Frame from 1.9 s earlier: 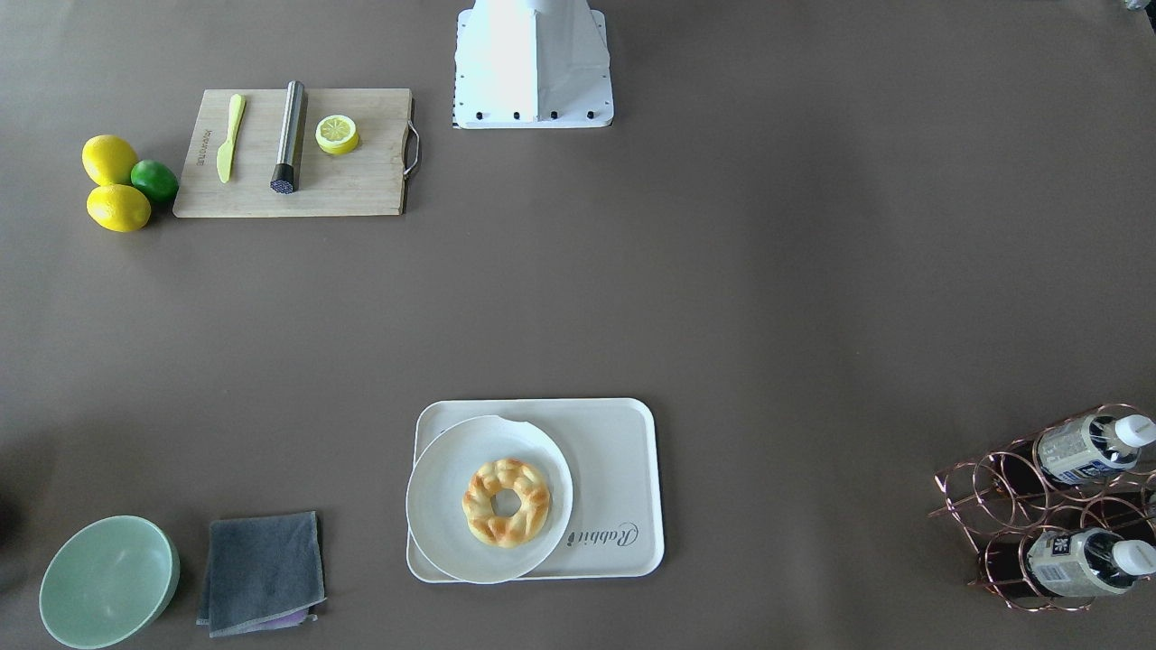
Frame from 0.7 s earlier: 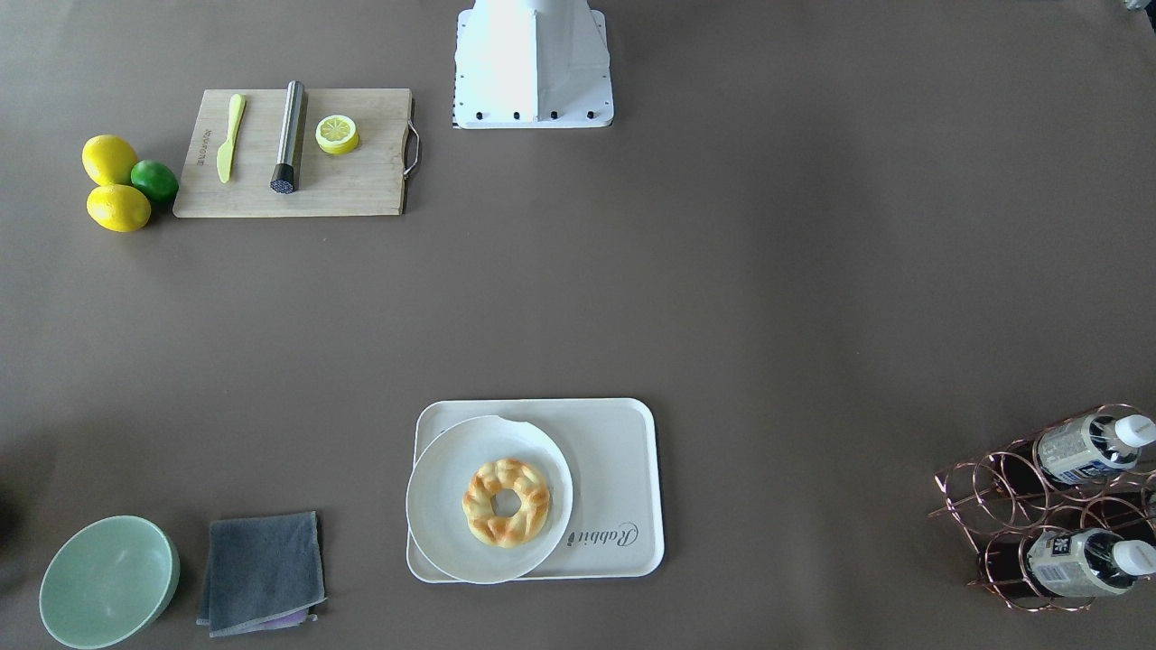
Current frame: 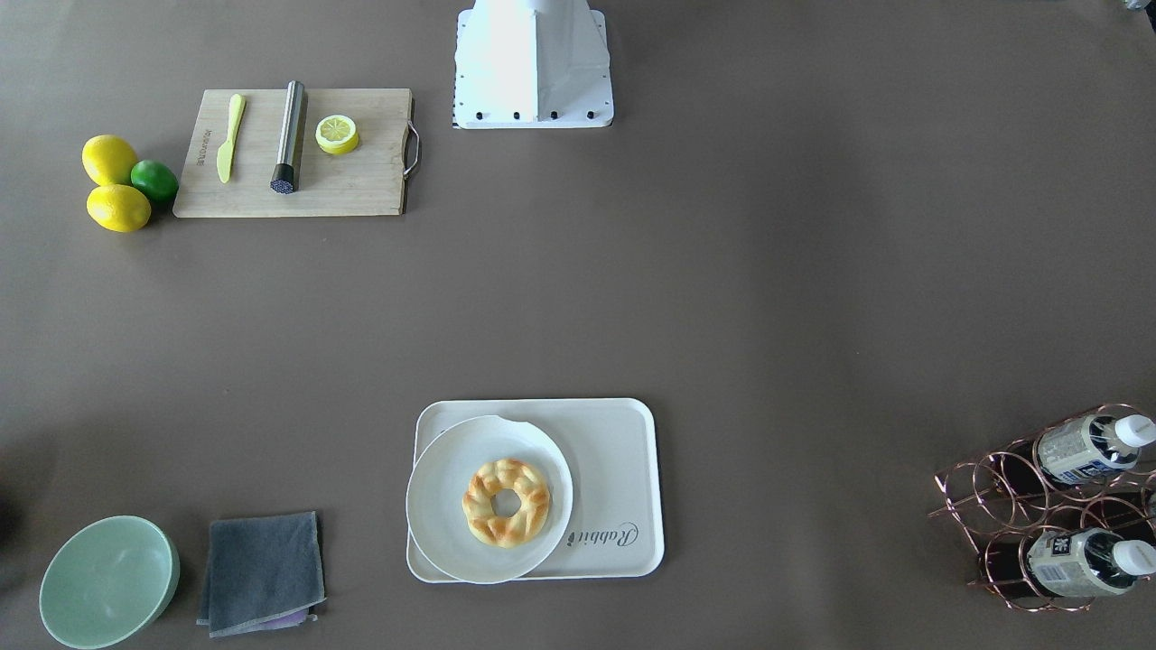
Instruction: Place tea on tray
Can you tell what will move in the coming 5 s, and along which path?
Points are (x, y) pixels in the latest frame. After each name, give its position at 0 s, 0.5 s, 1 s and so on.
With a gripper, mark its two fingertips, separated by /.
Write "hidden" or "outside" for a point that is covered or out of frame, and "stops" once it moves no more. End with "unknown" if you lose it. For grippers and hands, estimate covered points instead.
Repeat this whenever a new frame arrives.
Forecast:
robot's left gripper: outside outside outside outside outside outside outside outside/(1143, 207) outside/(1107, 252) outside/(1088, 311) (1134, 358)/(1059, 373)

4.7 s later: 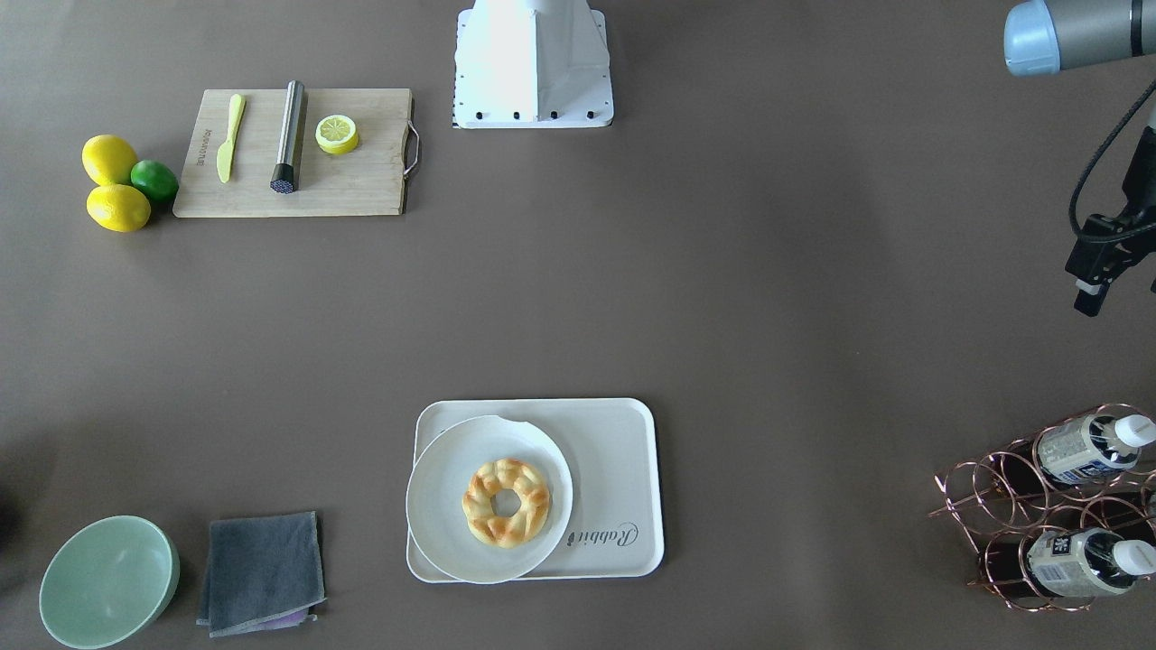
dark tea bottle with white cap: (1078, 451) (1078, 451) (1078, 451) (1078, 451) (1078, 451) (1079, 452) (1082, 453) (1102, 455) (1124, 439) (1147, 419) (1123, 399)
robot's left gripper: (1147, 316)/(1072, 333) (1130, 381)/(1056, 393) (1129, 401)/(1054, 410) (1145, 407)/(1067, 414) outside/(1090, 423) outside/(1097, 425) (1149, 427)/(1105, 432) outside/(1143, 438) outside outside outside

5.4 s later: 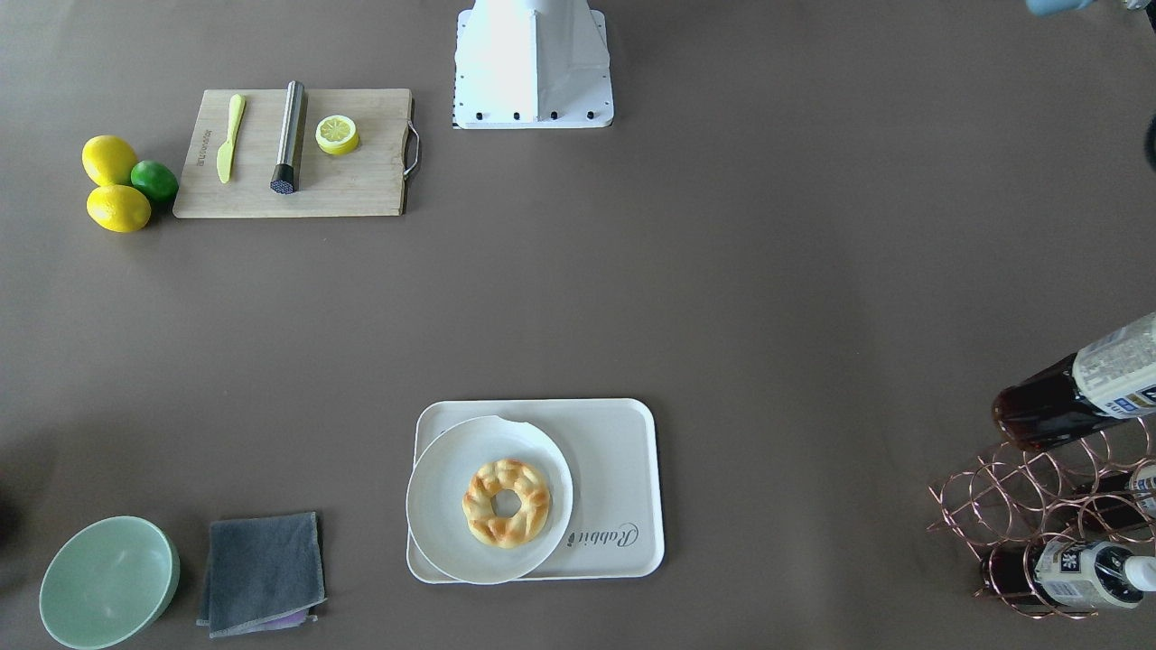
dark tea bottle with white cap: (1102, 385) (913, 362) (724, 340) (588, 320) (565, 303) (541, 286) (535, 279) (538, 277) (538, 276) (528, 275) (522, 274)
robot's left gripper: (1069, 346)/(1033, 353) (776, 308)/(744, 313) (640, 284)/(610, 286) (577, 257)/(548, 257) (558, 241)/(531, 240) (551, 233)/(525, 233) (549, 229)/(523, 229) (554, 230)/(528, 230) (553, 228)/(527, 228) (576, 218)/(503, 217) (577, 203)/(497, 197)

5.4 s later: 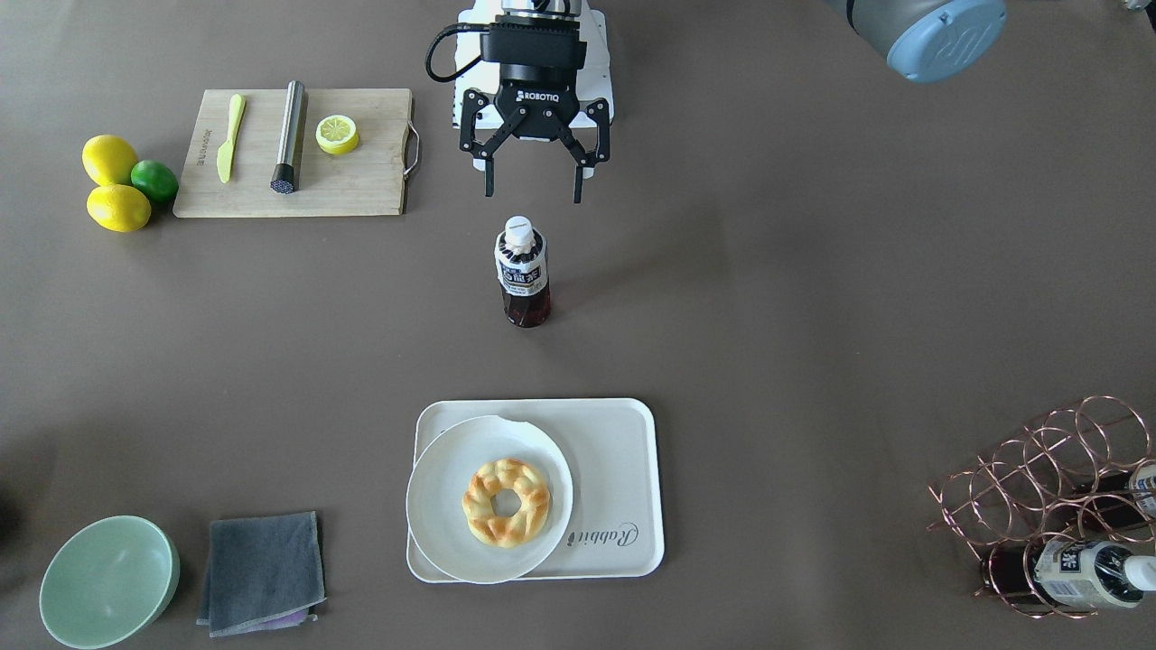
robot's left gripper: (618, 214)/(532, 203) (806, 255)/(719, 253) (1030, 275)/(945, 287) outside/(1113, 277) outside outside outside outside outside outside outside
robot's right gripper: outside outside outside outside (55, 274)/outside (283, 247)/(202, 261) (405, 216)/(326, 228) (488, 184)/(408, 190) (527, 184)/(449, 189) (548, 222)/(473, 227) (560, 235)/(486, 240)

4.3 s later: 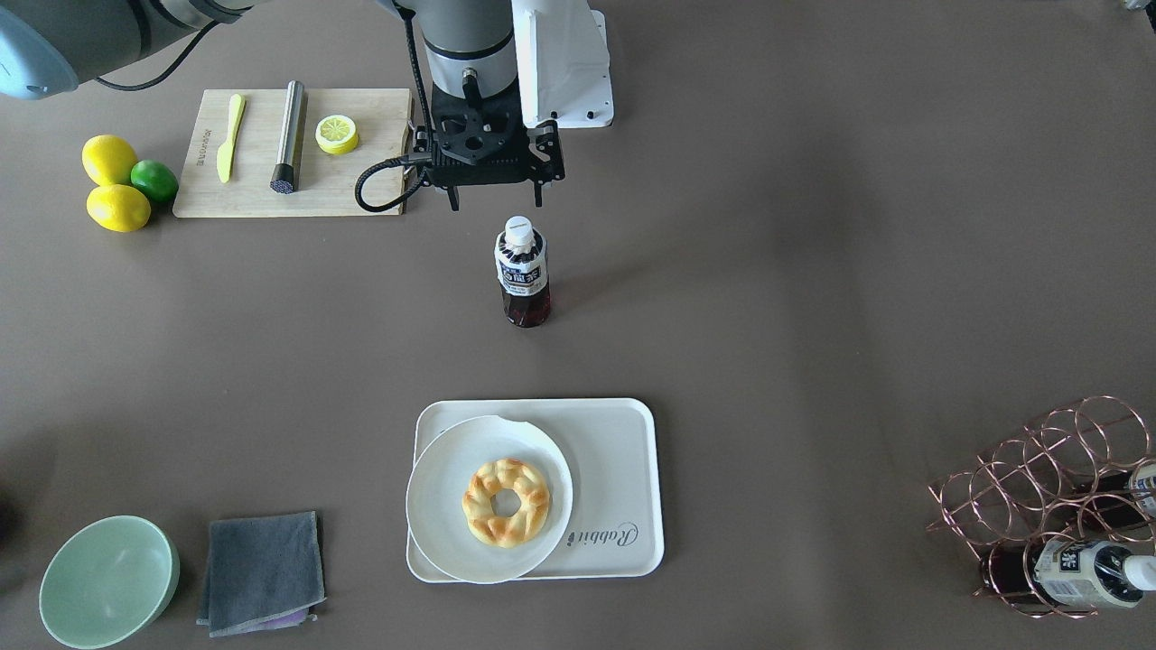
dark tea bottle with white cap: (522, 274) (522, 274) (522, 274) (522, 274) (523, 275) (524, 276) (540, 307) (578, 388) (616, 469) stops
robot's right gripper: (536, 207)/(461, 211) (560, 233)/(485, 238) (555, 238)/(490, 242) (538, 236)/(496, 239) (530, 237)/(492, 239) (530, 235)/(503, 236) (567, 250)/(537, 251) (616, 339)/(583, 339) (638, 434)/(605, 436) (645, 446)/(614, 449) (645, 443)/(614, 446)

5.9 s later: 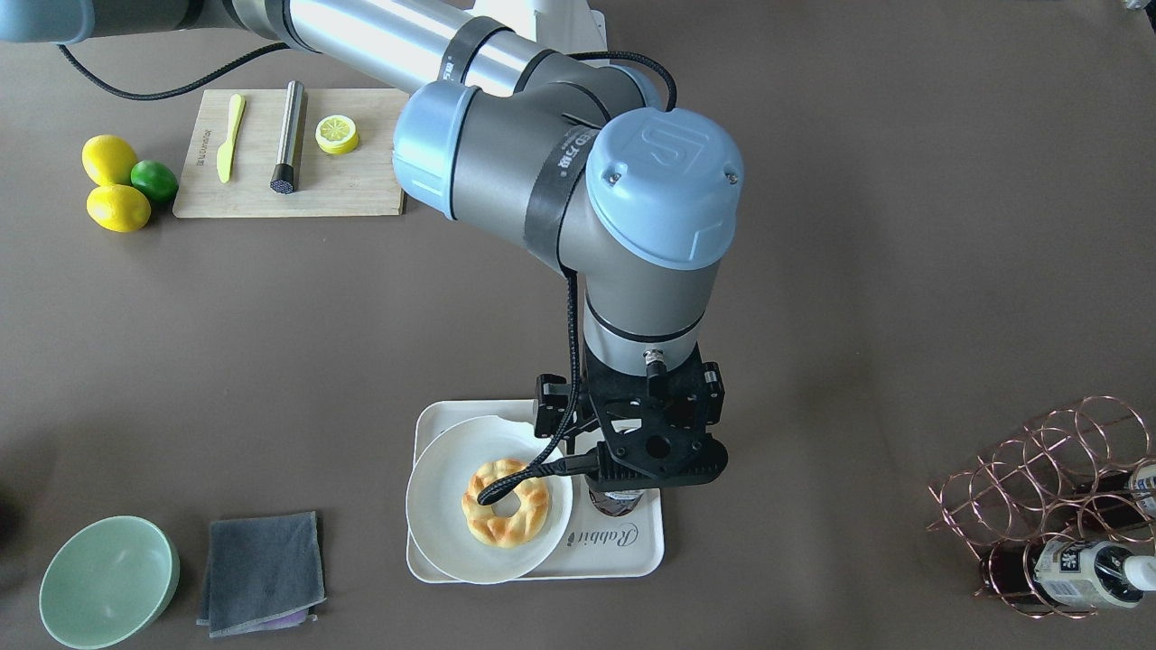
robot's right gripper: (662, 437)/(566, 444) (510, 363)/(400, 367) (177, 317)/(60, 329) outside outside outside outside outside outside outside outside

